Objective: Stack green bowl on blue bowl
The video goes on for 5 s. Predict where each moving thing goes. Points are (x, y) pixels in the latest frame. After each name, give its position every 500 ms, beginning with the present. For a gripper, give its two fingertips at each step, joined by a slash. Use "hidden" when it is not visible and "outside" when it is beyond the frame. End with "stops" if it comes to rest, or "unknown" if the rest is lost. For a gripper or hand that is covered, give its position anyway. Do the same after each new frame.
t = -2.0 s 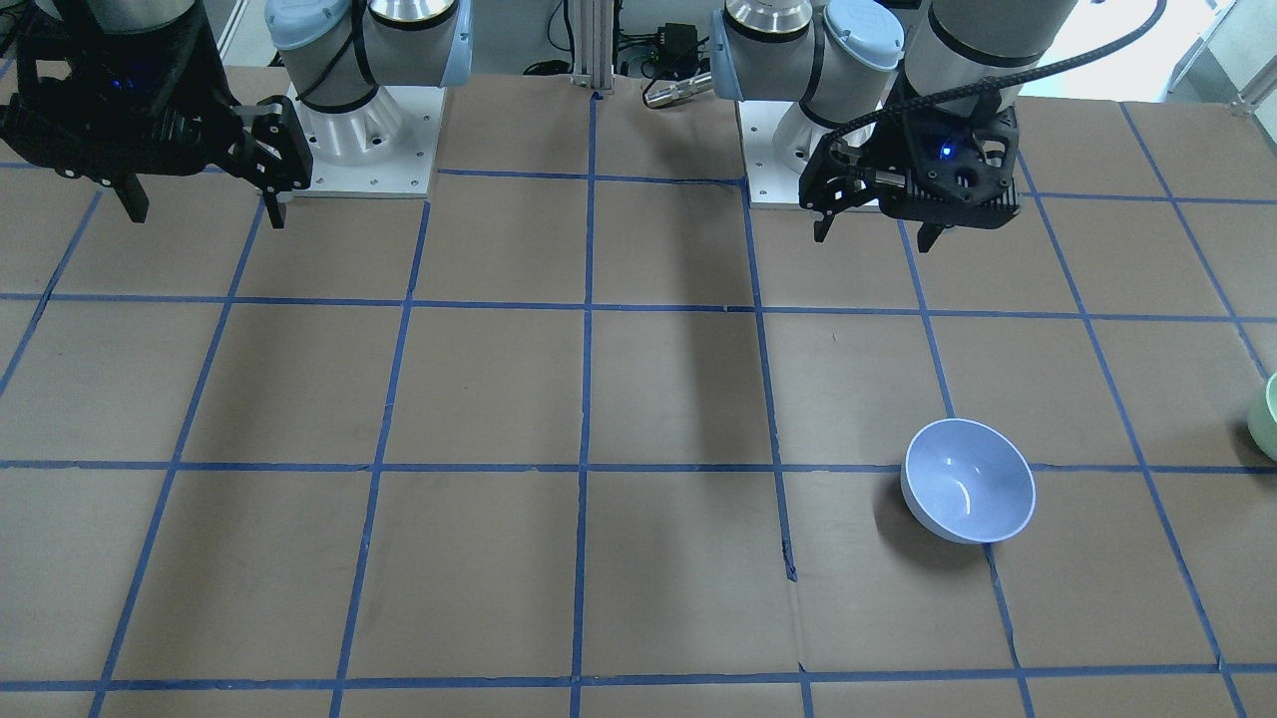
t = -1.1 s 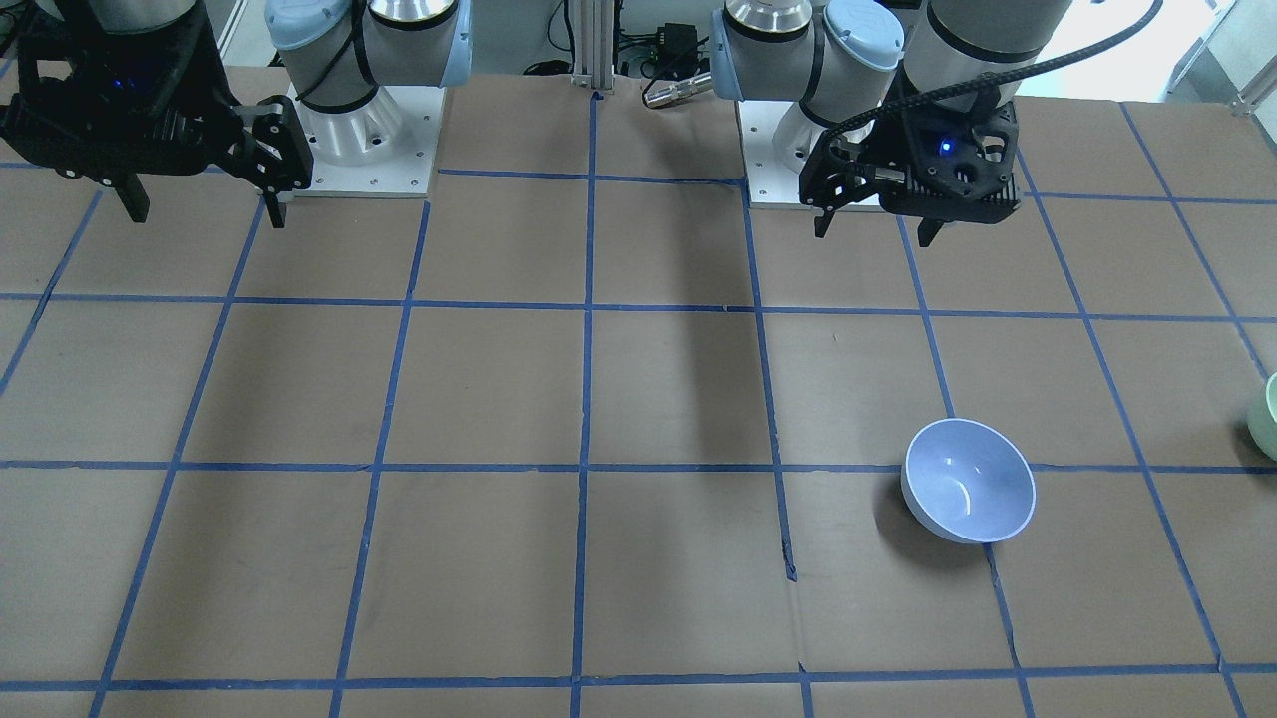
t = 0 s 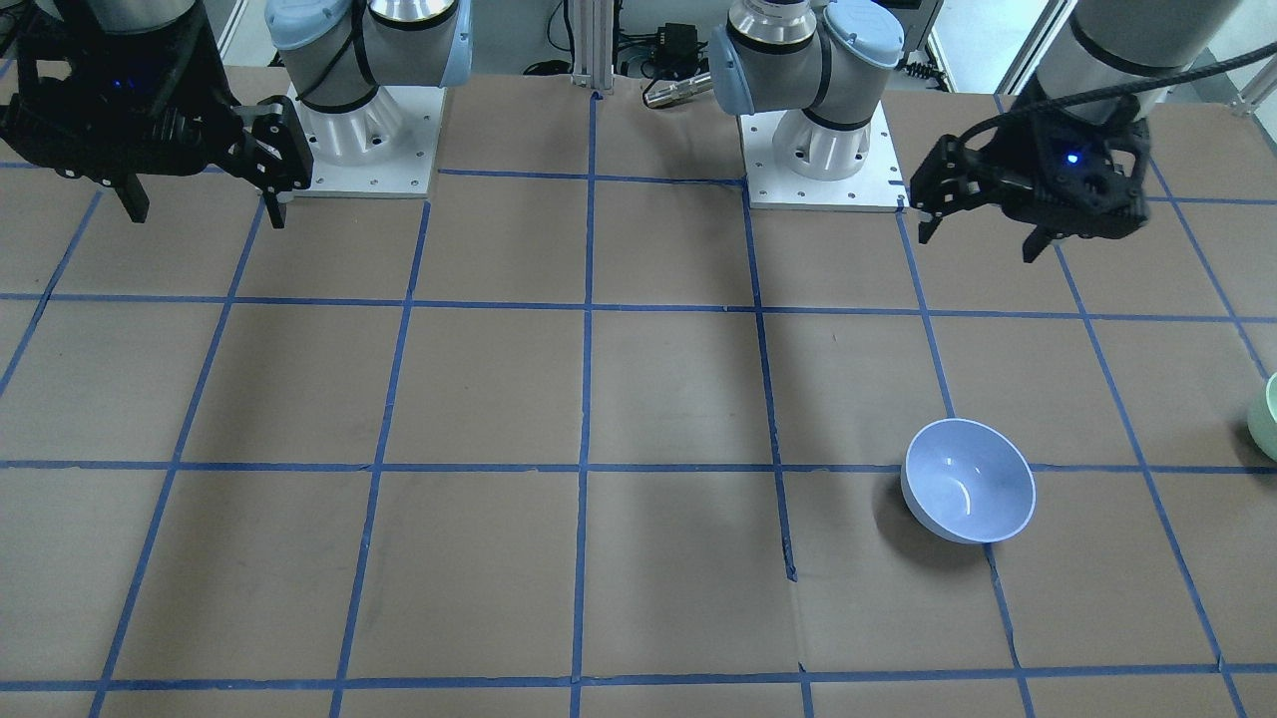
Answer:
robot's left gripper: (1017, 257)/(921, 239) (1158, 275)/(1066, 245) (1259, 278)/(1171, 241) outside/(1231, 235) outside/(1259, 270) outside/(1266, 295) outside/(1270, 314) outside/(1268, 329) outside/(1262, 338) outside/(1259, 350) outside/(1251, 356)

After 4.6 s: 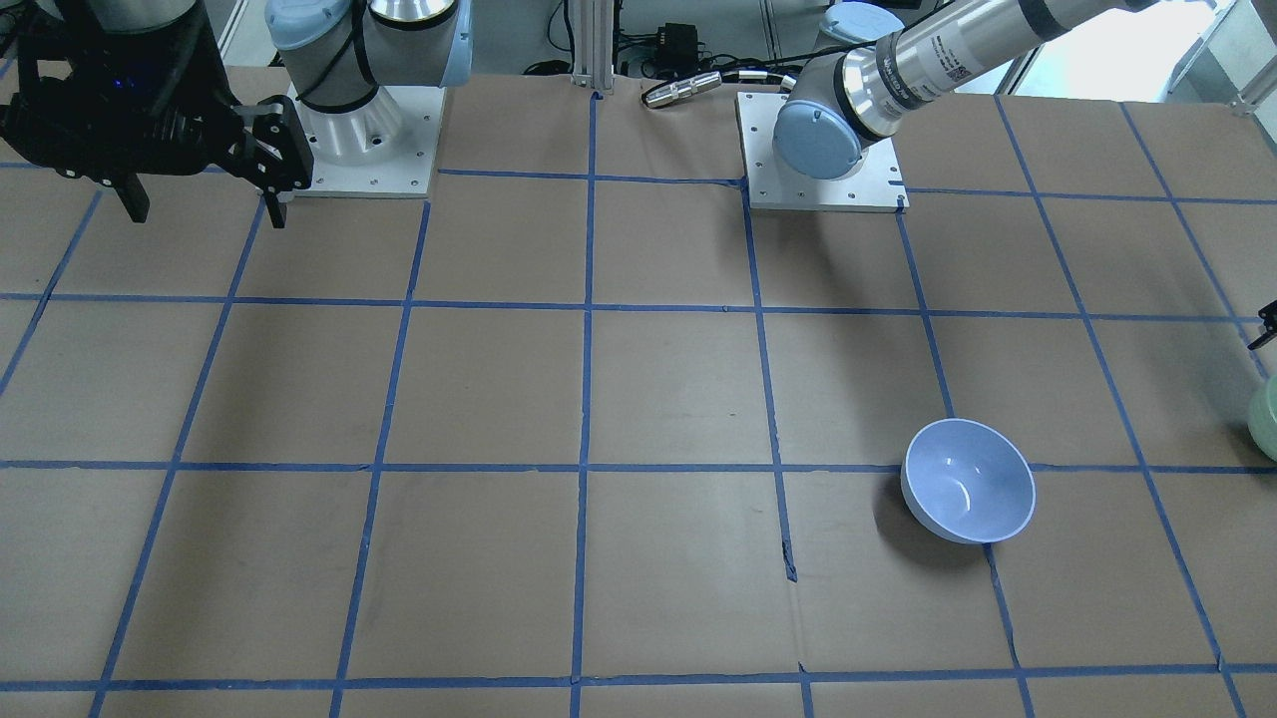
green bowl: (1269, 419) (1270, 414) (1272, 410) (1273, 405) (1273, 405) (1271, 412) (1261, 444) (1251, 476) (1230, 502) (1141, 498) (1053, 494)
robot's left gripper: outside/(1256, 352) outside/(1254, 363) (1275, 389)/(1268, 381) (1275, 387)/(1270, 381) outside/(1273, 374) outside outside outside (1189, 450)/(1185, 445) (1044, 467)/(1041, 462) (980, 440)/(978, 436)

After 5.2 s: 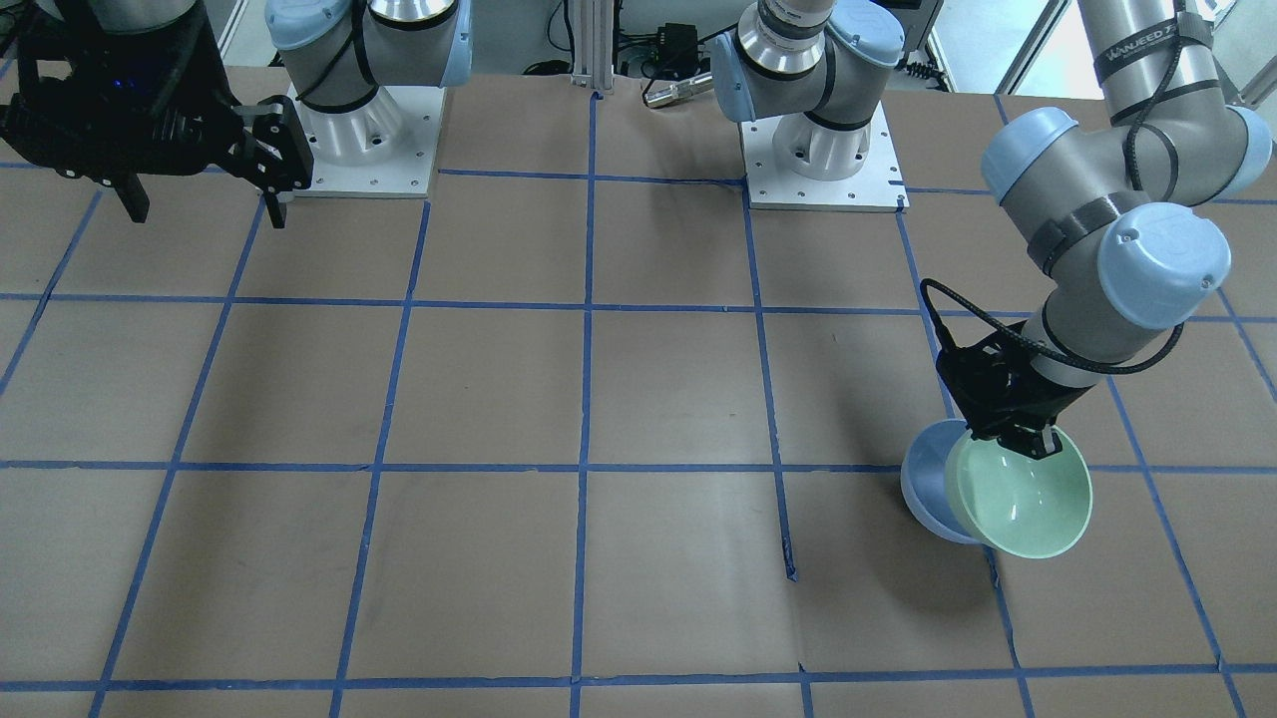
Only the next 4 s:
green bowl: (1020, 493) (1014, 484) (991, 480) (977, 478) stops
robot's left gripper: (976, 435)/(973, 431) (972, 426)/(969, 422) (970, 431)/(962, 417) (992, 449)/(953, 393) (981, 409)/(906, 358) (969, 316)/(875, 296) (921, 267)/(826, 255) (902, 256)/(809, 243) (903, 256)/(810, 244)

